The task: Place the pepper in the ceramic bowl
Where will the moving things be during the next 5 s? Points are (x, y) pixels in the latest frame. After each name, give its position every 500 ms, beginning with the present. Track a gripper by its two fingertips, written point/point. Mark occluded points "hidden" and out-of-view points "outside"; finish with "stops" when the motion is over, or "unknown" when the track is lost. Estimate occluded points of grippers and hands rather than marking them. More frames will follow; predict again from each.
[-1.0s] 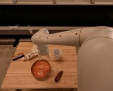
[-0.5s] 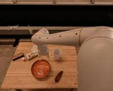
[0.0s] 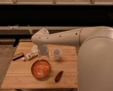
dark red dried pepper: (59, 76) (59, 76) (59, 76) (59, 76) (59, 76) (59, 76) (59, 76) (59, 77) (60, 75) (54, 69) (46, 65)
robot's right gripper: (39, 60)/(50, 59) (39, 60)/(50, 59) (39, 60)/(50, 59) (42, 62)/(53, 62) (49, 68)/(59, 70) (51, 73)/(61, 76) (55, 74)/(65, 78) (58, 75)/(63, 77) (60, 75)/(61, 75) (54, 67)/(55, 67) (45, 63)/(48, 63)

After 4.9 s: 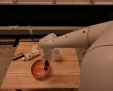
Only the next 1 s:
dark red dried pepper: (47, 65) (43, 65) (41, 67)
robot's right gripper: (46, 63)/(48, 63) (38, 64)/(47, 64) (34, 64)/(46, 63)

